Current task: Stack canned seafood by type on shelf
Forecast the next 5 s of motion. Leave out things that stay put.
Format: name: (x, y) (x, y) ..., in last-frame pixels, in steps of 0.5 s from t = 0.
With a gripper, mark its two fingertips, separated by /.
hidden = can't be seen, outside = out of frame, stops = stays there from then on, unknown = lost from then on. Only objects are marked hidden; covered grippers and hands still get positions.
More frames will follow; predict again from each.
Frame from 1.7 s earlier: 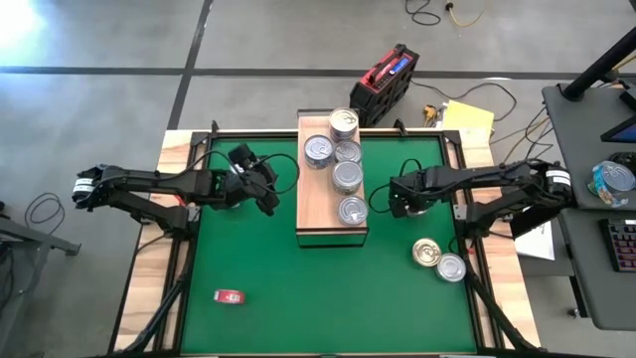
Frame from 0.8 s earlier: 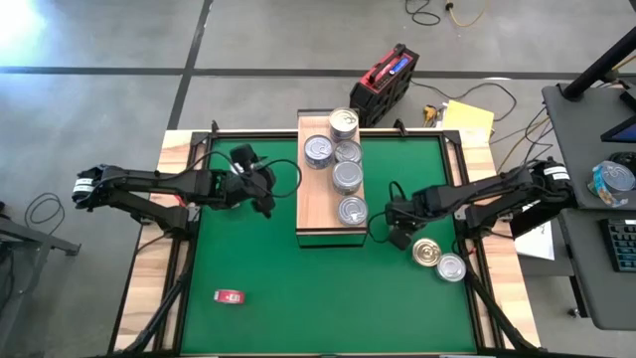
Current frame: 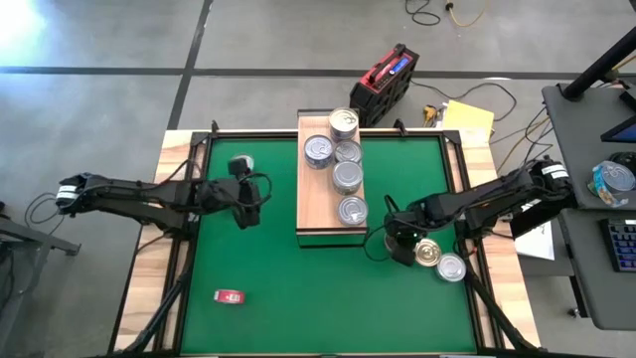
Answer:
gold-lid seafood can: (396, 242) (395, 253) (394, 260) (394, 260) (394, 260) (393, 260) (390, 262) (388, 264) stops
robot's left gripper: (267, 176)/(271, 194) (262, 172)/(267, 191) (262, 172)/(268, 191) (262, 172)/(268, 191) (262, 172)/(268, 191) (262, 172)/(268, 190) (262, 172)/(268, 190) (262, 172)/(268, 190) (263, 174)/(269, 193) (270, 176)/(275, 196) (282, 194)/(287, 213)
robot's right gripper: (400, 245)/(400, 245) (396, 261)/(396, 261) (389, 267)/(389, 267) (395, 253)/(395, 252) (395, 259)/(395, 259) (389, 263)/(389, 263) (380, 265)/(380, 265) (397, 254)/(397, 254) (403, 251)/(403, 251) (405, 250)/(406, 250) (395, 249)/(395, 249)

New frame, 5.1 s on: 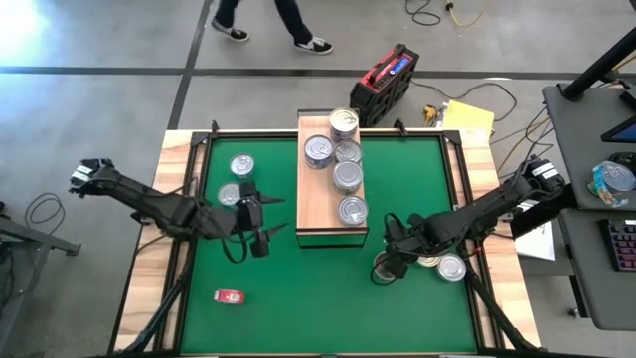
gold-lid seafood can: (386, 265) (386, 264) (386, 264) (386, 264) (386, 264) (386, 264) (381, 266) (367, 270) (362, 271) (361, 272) (348, 284)
robot's left gripper: (285, 201)/(289, 221) (293, 229)/(296, 249) (309, 242)/(312, 262) (316, 257)/(320, 277) (315, 262)/(320, 282) (315, 263)/(320, 283) (314, 263)/(319, 283) (314, 266)/(319, 286) (314, 269)/(319, 290) (315, 271)/(319, 291) (313, 279)/(317, 299)
robot's right gripper: (394, 249)/(394, 249) (392, 255)/(392, 255) (397, 265)/(397, 263) (394, 260)/(397, 251) (397, 266)/(400, 252) (407, 256)/(407, 255) (401, 260)/(401, 260) (382, 271)/(382, 271) (377, 254)/(377, 254) (371, 261)/(371, 261) (360, 276)/(360, 276)

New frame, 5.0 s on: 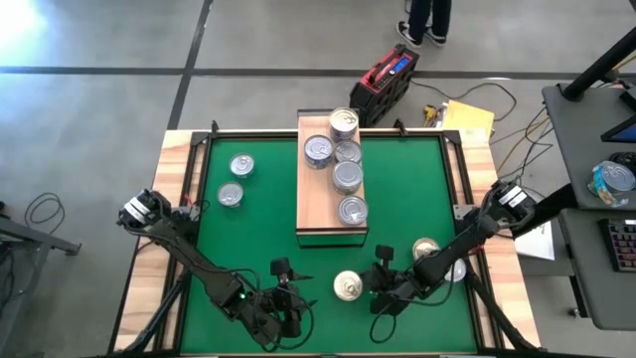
gold-lid seafood can: (348, 284) (341, 289) (341, 289) (341, 289) (341, 289) (341, 289) (341, 289) (339, 291) (337, 292) (336, 294) (335, 298)
robot's left gripper: (313, 279)/(317, 299) (309, 290)/(311, 310) (310, 297)/(310, 301) (318, 306)/(318, 306) (318, 307)/(318, 307) (329, 306)/(329, 306) (334, 300)/(334, 300) (333, 298)/(333, 298) (331, 300)/(331, 300) stops
robot's right gripper: (360, 276)/(360, 276) (357, 282)/(357, 282) (367, 280)/(367, 280) (368, 286)/(369, 284) (367, 290)/(370, 279) (362, 292)/(368, 275) (358, 288)/(365, 271) (351, 287)/(358, 270) (348, 288)/(354, 272) (345, 290)/(351, 275) (339, 303)/(342, 289)

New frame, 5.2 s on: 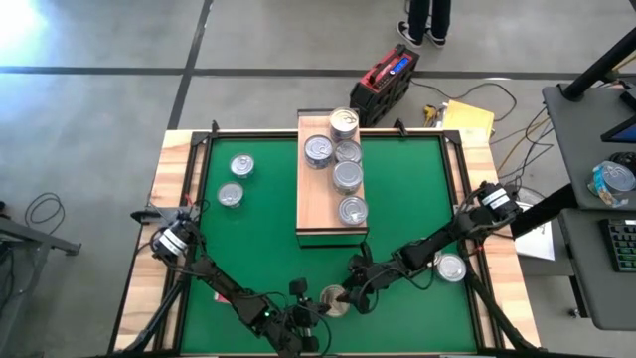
gold-lid seafood can: (335, 300) (337, 304) (346, 307) (357, 310) (363, 299) (360, 270) (358, 240) (362, 208) (359, 164) (347, 127) (350, 112)
robot's left gripper: (330, 306)/(330, 306) (331, 306)/(331, 306) (333, 308)/(333, 308) (330, 308)/(330, 308) (322, 307)/(322, 307) (315, 305)/(315, 305) (300, 259)/(300, 259) (297, 231)/(297, 231) (291, 212)/(291, 212) (280, 195)/(280, 195) (270, 180)/(270, 180)
robot's right gripper: (337, 302)/(340, 290) (338, 301)/(340, 293) (344, 302)/(345, 293) (355, 301)/(356, 292) (365, 302)/(364, 292) (365, 273)/(363, 262) (363, 234)/(363, 224) (366, 199)/(366, 194) (363, 155)/(364, 152) (348, 120)/(349, 119) (355, 103)/(356, 104)

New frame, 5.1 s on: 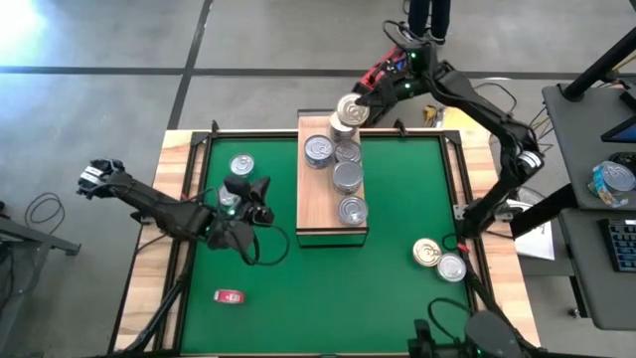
robot's left gripper: (269, 177)/(269, 177) (272, 177)/(272, 177) (277, 176)/(277, 176) (272, 162)/(272, 162) stops

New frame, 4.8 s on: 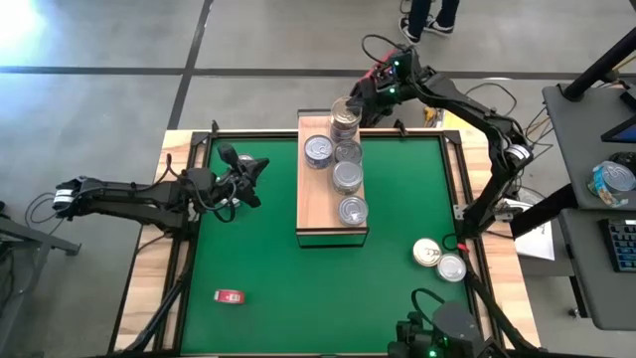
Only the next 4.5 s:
robot's left gripper: (269, 160)/(269, 160) (269, 160)/(269, 160) (269, 160)/(269, 160) (269, 160)/(269, 160) (269, 160)/(269, 160) (269, 160)/(269, 160) (269, 161)/(269, 161) (274, 167)/(274, 167) (287, 150)/(287, 150) (313, 126)/(313, 126)
robot's right gripper: (346, 104)/(353, 110) (342, 108)/(350, 113) (343, 108)/(351, 111) (342, 109)/(350, 109) (339, 115)/(347, 111) (344, 112)/(353, 106) (348, 106)/(360, 95) (355, 114)/(369, 98) (358, 122)/(372, 106) (360, 131)/(375, 115)

